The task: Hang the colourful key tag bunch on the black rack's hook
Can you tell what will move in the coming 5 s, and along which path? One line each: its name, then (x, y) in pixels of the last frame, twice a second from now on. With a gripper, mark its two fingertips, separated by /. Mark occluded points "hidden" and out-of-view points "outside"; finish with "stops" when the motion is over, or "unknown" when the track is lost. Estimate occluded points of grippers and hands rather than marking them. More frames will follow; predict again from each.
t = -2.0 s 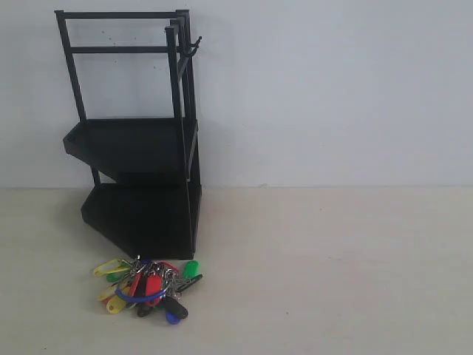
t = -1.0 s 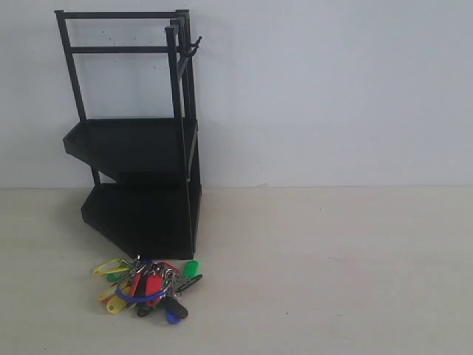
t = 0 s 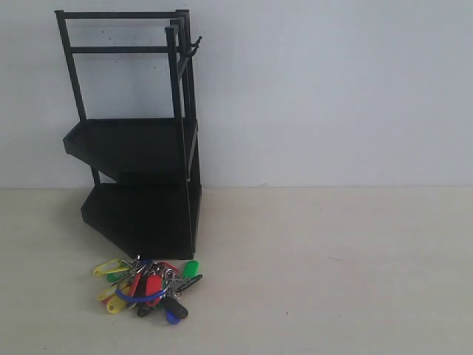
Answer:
colourful key tag bunch: (147, 288) (147, 288) (147, 288) (147, 288) (147, 288) (147, 288) (147, 288) (147, 288) (140, 279) (128, 263) (180, 215)
robot's right gripper: outside outside outside (261, 252)/(261, 252) (144, 318)/(157, 284) (157, 320)/(161, 289) (142, 306)/(146, 276) (139, 314)/(144, 284) (140, 302)/(141, 298) (112, 218)/(115, 216) (136, 178)/(140, 176)

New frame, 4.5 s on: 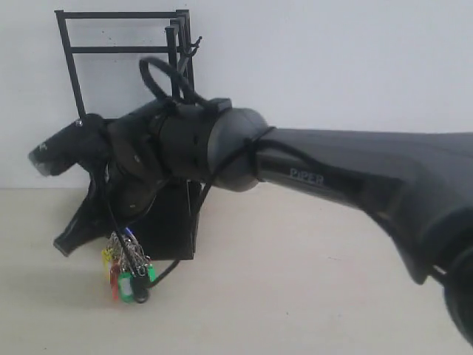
colourful key tag bunch: (128, 263) (180, 215) (233, 167) (243, 152) (247, 138) (230, 131) (237, 138) (225, 129) (226, 108) (216, 109) (222, 111)
robot's right gripper: (112, 218)/(115, 216) (136, 178)/(140, 176) (222, 91)/(226, 91) (224, 86)/(228, 86) (235, 61)/(239, 61) (246, 66)/(250, 65) (240, 67)/(244, 67) (226, 52)/(230, 52) (226, 42)/(230, 41) (214, 33)/(218, 32) (207, 43)/(210, 42)

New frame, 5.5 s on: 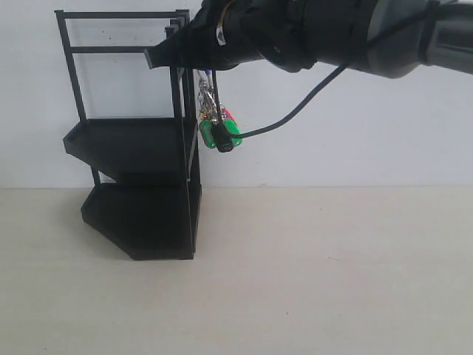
colourful key tag bunch: (214, 109) (197, 117) (194, 120) (194, 118) stops
robot's right gripper: (199, 46)/(202, 45) (185, 52)/(213, 45) (262, 50)/(262, 50) (228, 15)/(228, 15) (358, 284)/(358, 283) (388, 300)/(388, 300) outside outside outside outside outside

